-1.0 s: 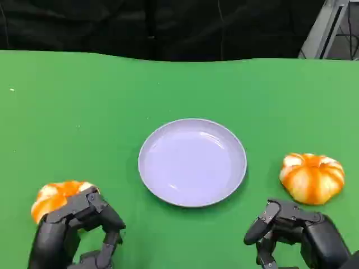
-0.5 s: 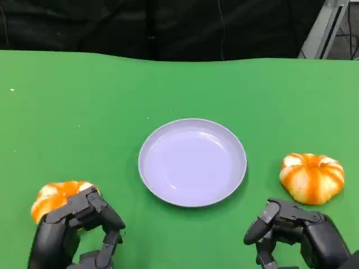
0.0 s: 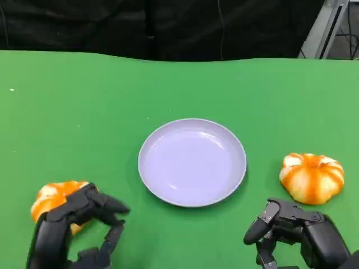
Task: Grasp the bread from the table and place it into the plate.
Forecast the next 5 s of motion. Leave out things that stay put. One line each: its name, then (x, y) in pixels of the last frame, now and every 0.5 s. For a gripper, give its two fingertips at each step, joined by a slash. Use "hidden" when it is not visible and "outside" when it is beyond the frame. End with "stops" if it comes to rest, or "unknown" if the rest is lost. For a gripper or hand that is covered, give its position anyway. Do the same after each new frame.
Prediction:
orange and white bread bun: (66, 206) (66, 206) (66, 206) (66, 206) (65, 204) (71, 191) (91, 168) (135, 144) (173, 134) (185, 141) (184, 146)
left gripper: (122, 222)/(130, 211) (120, 232)/(109, 168) (111, 234)/(99, 158) (93, 234)/(92, 164) (73, 222)/(84, 186) (79, 206)/(90, 175) (101, 180)/(113, 152) (144, 157)/(159, 131) (181, 148)/(196, 121) (185, 162)/(210, 121) (185, 179)/(208, 124)
right gripper: (260, 239)/(245, 242) (259, 240)/(243, 243) (256, 240)/(241, 243) (254, 238)/(238, 240) (254, 239)/(239, 242) (252, 238)/(237, 241) (251, 237)/(236, 240) (250, 238)/(234, 241) (248, 239)/(231, 243) stops

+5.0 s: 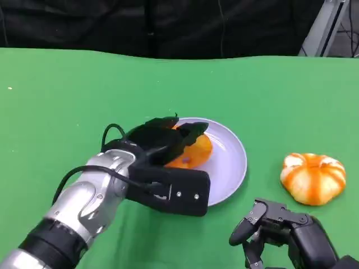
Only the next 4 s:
orange and white bread bun: (184, 146) (164, 149) (167, 147) stops
left gripper: (185, 179)/(208, 124) (182, 194)/(197, 115) (181, 197)/(194, 118) (167, 198)/(173, 110) (142, 199)/(148, 145) (115, 199)/(130, 179) (100, 203)/(118, 196) (104, 208)/(121, 202) (108, 214)/(125, 208)
right gripper: (247, 240)/(231, 243) (247, 239)/(231, 243) (247, 239)/(231, 243) (247, 239)/(231, 243) (248, 239)/(232, 242) (252, 240)/(236, 241) stops

